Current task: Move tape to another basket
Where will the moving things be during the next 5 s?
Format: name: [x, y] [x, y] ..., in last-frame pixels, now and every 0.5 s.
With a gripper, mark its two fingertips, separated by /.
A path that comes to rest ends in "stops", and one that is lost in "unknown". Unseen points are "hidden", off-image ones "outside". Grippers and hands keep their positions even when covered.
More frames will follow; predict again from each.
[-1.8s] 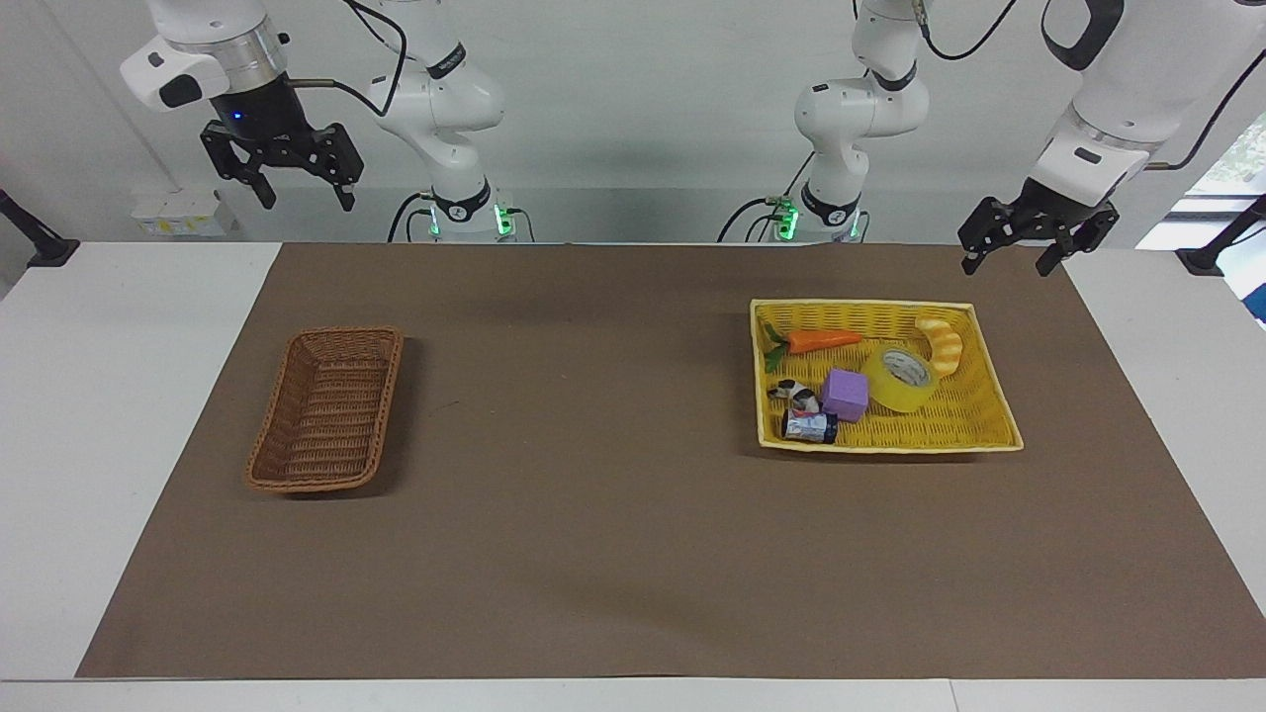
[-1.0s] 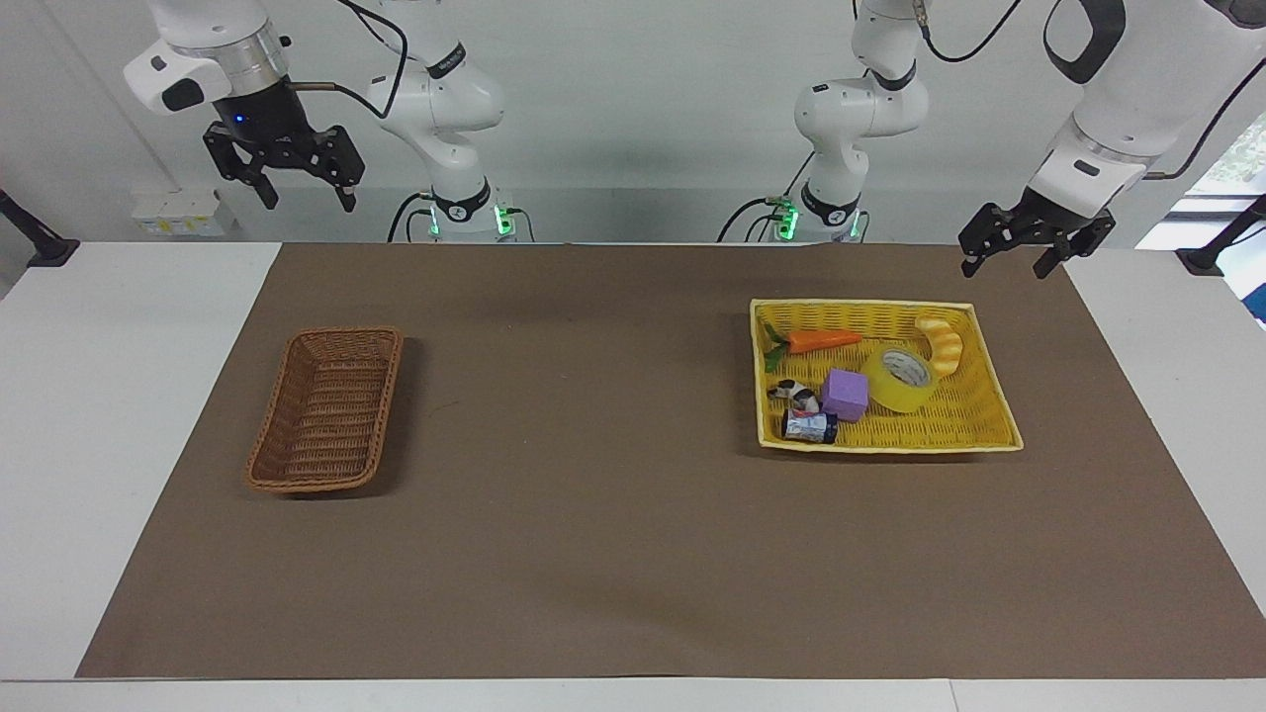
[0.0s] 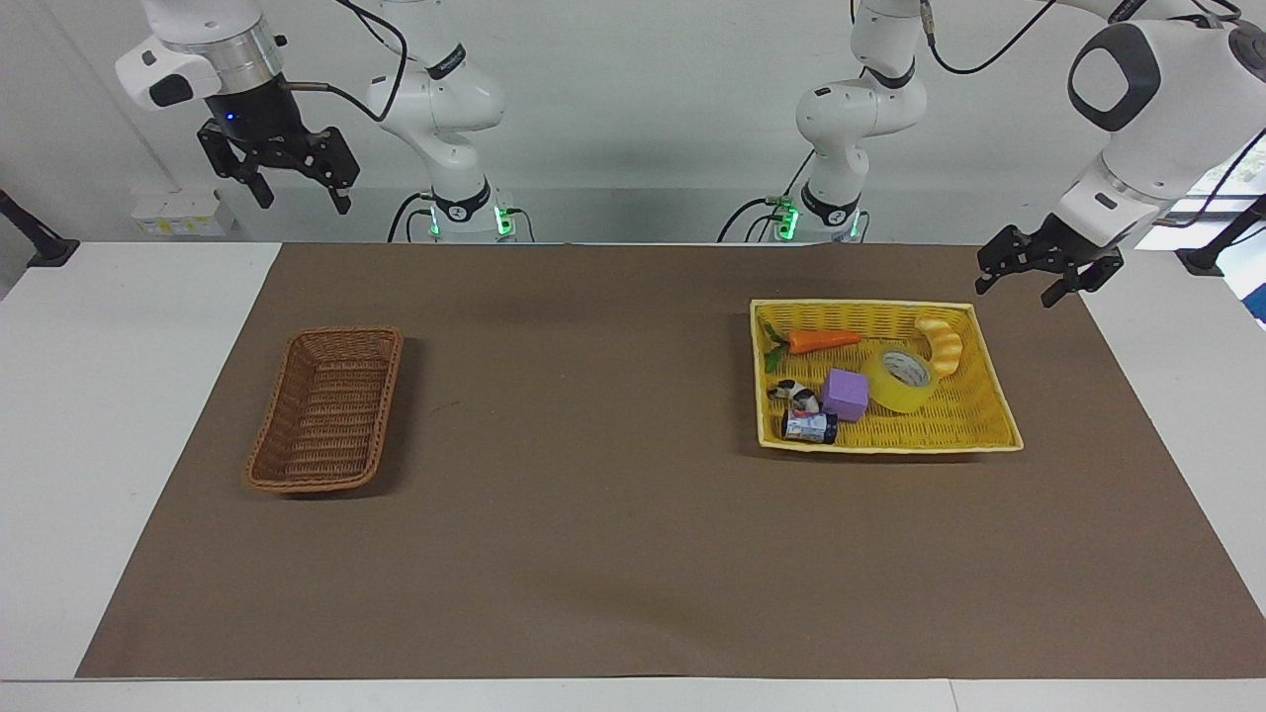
yellow tape roll: [902, 378] [902, 378] [902, 378] [903, 377] [914, 371] [948, 347] [960, 310] [917, 289] [815, 282] [724, 284] [653, 292]
robot's left gripper: [982, 289]/[1045, 301] [962, 324]/[1015, 342] [928, 363]/[975, 380] [909, 386]/[929, 392] [929, 385]/[940, 388] [969, 359]/[981, 361] [994, 311]/[1008, 310] [936, 294]/[952, 293] [833, 294]/[847, 296] [721, 293]/[734, 297] [667, 309]/[679, 313]
robot's right gripper: [271, 202]/[343, 208] [271, 202]/[343, 208] [270, 206]/[343, 212] [268, 209]/[341, 215] [265, 214]/[339, 220] [265, 216]/[338, 222] [266, 217]/[340, 223] [330, 241]/[397, 235] [426, 261]/[488, 242] [524, 284]/[578, 263] [569, 281]/[617, 257]

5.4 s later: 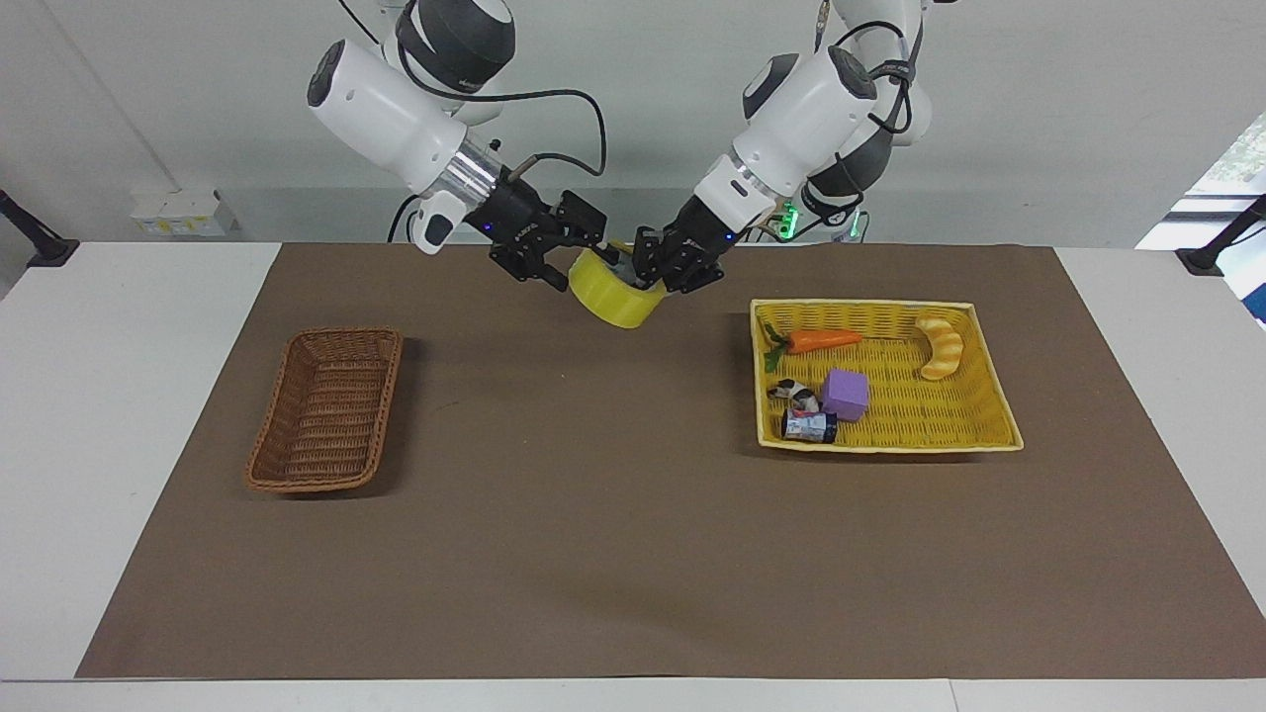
yellow tape roll: [617, 285] [589, 281] [584, 279] [589, 271] [595, 263] [597, 259] [595, 261] [565, 257] [514, 245] [411, 293] [342, 353]
robot's left gripper: [632, 298]/[644, 303] [605, 294]/[618, 299] [605, 289]/[636, 303] [631, 260]/[681, 280] [631, 257]/[682, 277] [631, 257]/[682, 277] [628, 255]/[679, 275] [629, 244]/[677, 266] [716, 276]/[763, 285] [867, 306]/[924, 307] [957, 278]/[1023, 276]
robot's right gripper: [569, 285]/[616, 261] [575, 285]/[603, 271] [572, 288]/[582, 284] [586, 273]/[586, 273] [586, 271]/[586, 271] [586, 271]/[586, 271] [590, 272]/[590, 272] [501, 262]/[501, 262] [505, 258]/[506, 258] [404, 300]/[405, 300] [328, 364]/[329, 364]

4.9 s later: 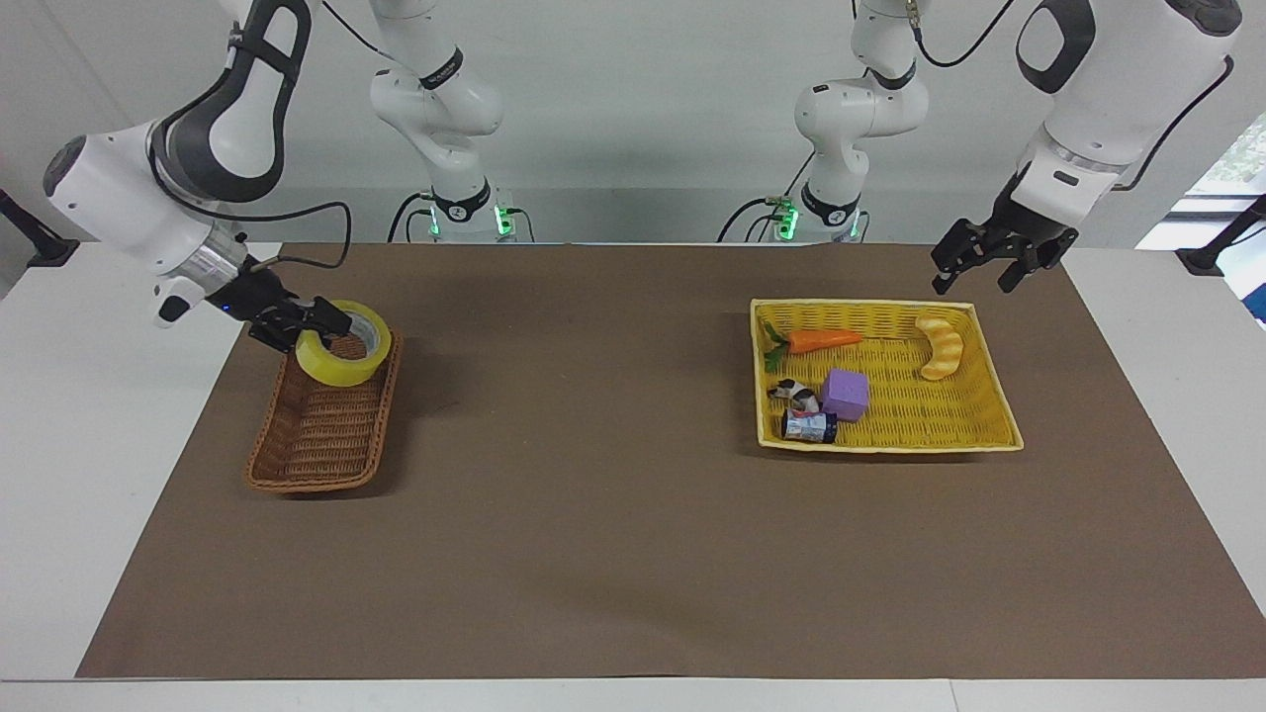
yellow tape roll: [342, 342] [342, 378] [335, 386] [335, 391] [330, 402] stops
robot's left gripper: [942, 289]/[1004, 286] [961, 277]/[1030, 279] stops
robot's right gripper: [336, 351]/[336, 351] [333, 387]/[333, 387] [326, 393]/[326, 393] [326, 396]/[339, 392] [288, 405]/[334, 392] [255, 427]/[314, 416] [309, 408]/[369, 411] [380, 348]/[438, 359] [307, 251]/[369, 262] [276, 227]/[345, 236] [274, 204]/[343, 213]

